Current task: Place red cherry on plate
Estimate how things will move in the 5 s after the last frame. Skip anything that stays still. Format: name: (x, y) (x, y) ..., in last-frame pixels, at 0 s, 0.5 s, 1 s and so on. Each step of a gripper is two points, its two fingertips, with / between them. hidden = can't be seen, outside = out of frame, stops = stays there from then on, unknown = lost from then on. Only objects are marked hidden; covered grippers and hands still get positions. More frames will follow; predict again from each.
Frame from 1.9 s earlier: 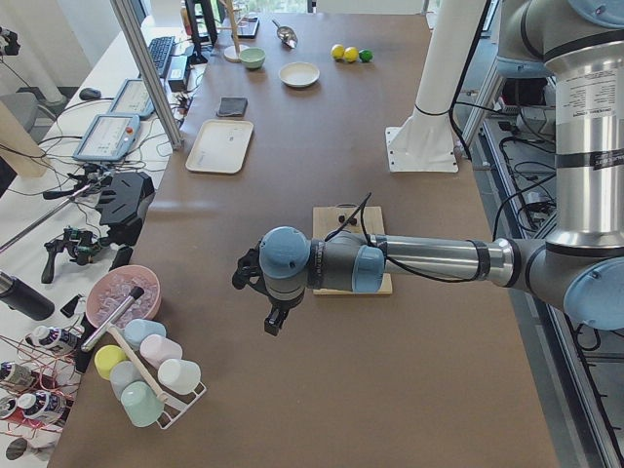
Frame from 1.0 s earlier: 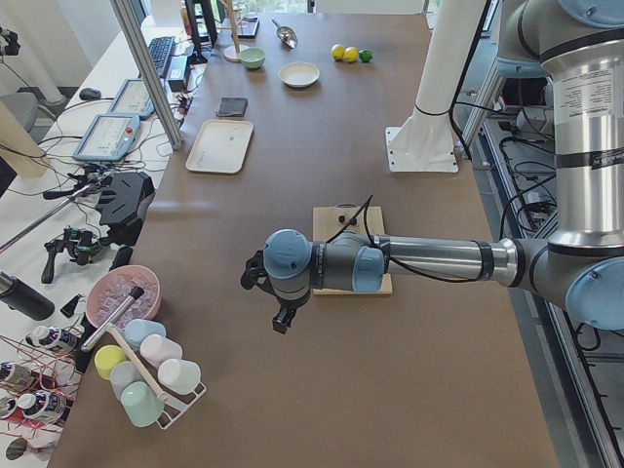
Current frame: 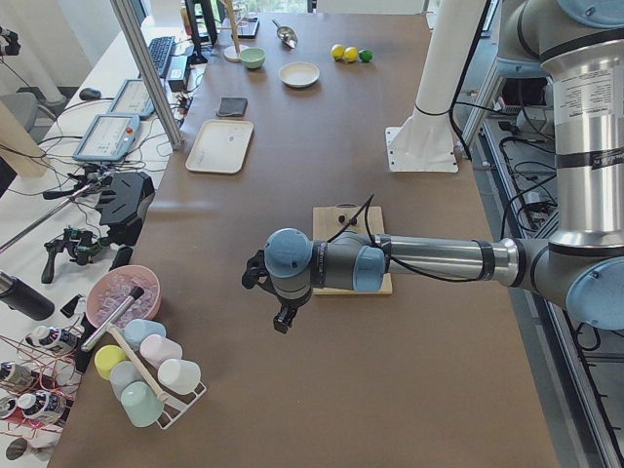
cream round plate: (299, 74) (299, 74) (299, 74) (299, 74) (299, 74) (299, 74) (299, 74) (299, 74) (300, 75) (306, 93) (311, 111)
left gripper: (284, 333)/(277, 330) (285, 326)/(278, 322) (286, 318)/(279, 314) (288, 310)/(281, 306) (291, 310)/(284, 306) (292, 310)/(285, 306) (292, 309)/(285, 306) (292, 308)/(285, 305) (292, 305)/(286, 302) (305, 280)/(302, 278) (318, 255)/(319, 253)
right gripper: outside outside outside (316, 21)/(316, 19) (307, 40)/(307, 37) (302, 53)/(302, 50) (300, 62)/(299, 59) (300, 66)/(299, 63) (301, 68)/(300, 65) (308, 85)/(308, 82) (315, 101)/(315, 98)

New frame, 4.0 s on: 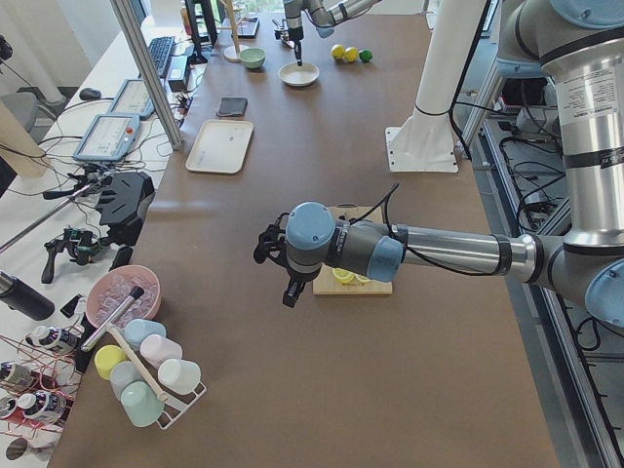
cream round plate: (299, 74) (305, 92) (311, 110) (317, 128) (325, 136) (332, 144) stops
pair of dark red cherries: (347, 220) (347, 220) (347, 220) (347, 220) (347, 220) (347, 220) (346, 219) (346, 218) (345, 209) (343, 183) (340, 157)
left gripper: (292, 307)/(285, 304) (304, 282)/(301, 279) (317, 257)/(318, 254) (329, 231)/(334, 229) (336, 227)/(340, 226) (341, 223)/(345, 222) (340, 221)/(344, 220) (339, 219)/(343, 218) (338, 209)/(342, 208) (336, 183)/(340, 182) (334, 157)/(338, 155)
right gripper: (300, 67)/(299, 64) (307, 83)/(307, 81) (315, 100)/(315, 97) (322, 116)/(323, 113) (330, 124)/(331, 121) (337, 130)/(338, 128) (330, 123)/(334, 119) (324, 116)/(329, 111) (313, 101)/(321, 96) (308, 84)/(314, 80) (307, 71)/(310, 68)

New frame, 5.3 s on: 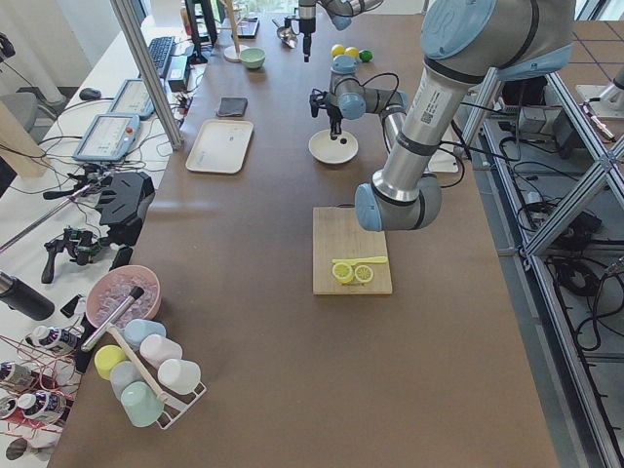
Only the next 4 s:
pair of dark red cherries: (338, 139) (337, 146) (335, 153) stops
left gripper: (332, 139)/(336, 137) (321, 153)/(325, 151) (310, 166)/(313, 165) (302, 212)/(303, 210) (295, 266)/(292, 263) (288, 319)/(282, 315) (288, 337)/(282, 333) (291, 346)/(284, 343) (293, 354)/(286, 352)
right gripper: (306, 62)/(307, 59) (308, 53)/(308, 50) (310, 43)/(310, 40) outside outside outside outside outside outside

